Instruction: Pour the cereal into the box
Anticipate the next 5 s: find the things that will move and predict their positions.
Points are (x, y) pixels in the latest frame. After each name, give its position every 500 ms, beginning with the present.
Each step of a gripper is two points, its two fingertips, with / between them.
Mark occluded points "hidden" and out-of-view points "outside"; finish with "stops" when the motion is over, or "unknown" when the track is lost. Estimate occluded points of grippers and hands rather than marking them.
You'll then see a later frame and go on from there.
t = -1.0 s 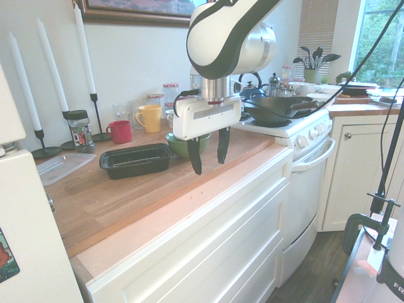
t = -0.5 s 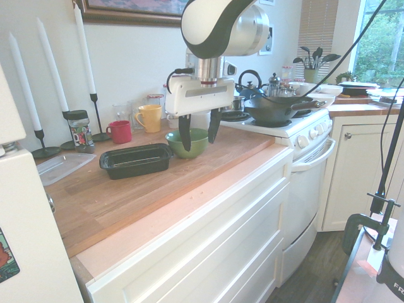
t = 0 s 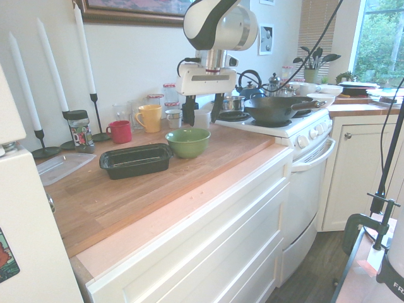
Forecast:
green bowl: (188, 143) (188, 143) (188, 143) (188, 143) (190, 142) (186, 137) (171, 123) (158, 128) (154, 130) (150, 123) (146, 121)
cereal: hidden hidden hidden hidden hidden hidden hidden (158, 135) (156, 137) (150, 134) (140, 150)
robot gripper: (192, 126)/(213, 123) (196, 130)/(216, 129) (193, 142)/(213, 142) (195, 147)/(211, 147) (198, 145)/(208, 146) (198, 135)/(205, 135) (186, 120)/(193, 120) (172, 124)/(179, 121) (166, 122)/(173, 118) (159, 109)/(165, 106) (153, 104)/(159, 100)

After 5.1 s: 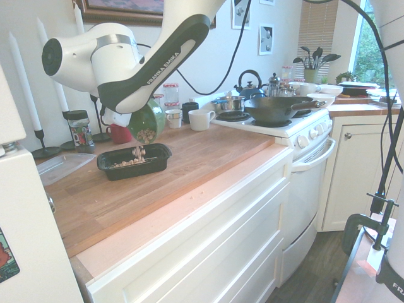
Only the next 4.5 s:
green bowl: (146, 121) (141, 118) (140, 110) (151, 105) (172, 113) (191, 122) (198, 127) (202, 131) (207, 131) (210, 131)
cereal: (138, 155) (134, 163) stops
robot gripper: (152, 103)/(158, 100) (146, 100)/(152, 97) (146, 95)/(152, 91) (162, 97)/(168, 93) (185, 111)/(191, 109) (203, 120)/(209, 122) (208, 126)/(215, 128) (211, 130)/(217, 132) (215, 130)/(224, 129) (220, 127)/(232, 123)

